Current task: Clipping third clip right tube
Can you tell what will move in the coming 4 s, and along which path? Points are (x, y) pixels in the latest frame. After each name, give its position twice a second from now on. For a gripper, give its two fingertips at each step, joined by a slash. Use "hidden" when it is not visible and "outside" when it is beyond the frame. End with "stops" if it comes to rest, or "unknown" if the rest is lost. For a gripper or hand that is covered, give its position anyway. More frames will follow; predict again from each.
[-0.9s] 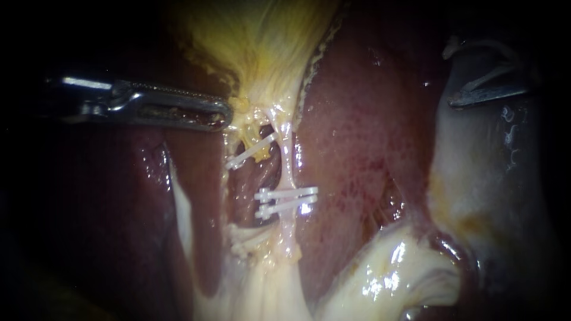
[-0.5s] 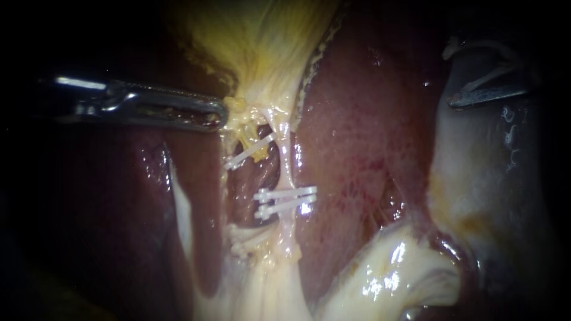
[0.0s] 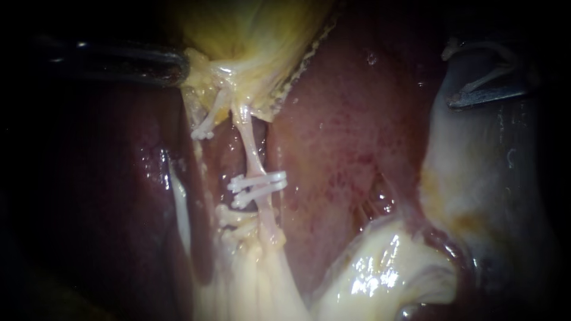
white surgical clip: (482, 70) (445, 95) (402, 115) (348, 131) (301, 136) (266, 152) (255, 136) (255, 130) (253, 138)
right gripper: (448, 43)/(449, 104) (414, 67)/(413, 131) (370, 91)/(368, 154) (319, 111)/(313, 168) (273, 120)/(262, 167) (241, 136)/(228, 177) (227, 123)/(220, 158) (223, 122)/(219, 153) (213, 145)/(211, 158)

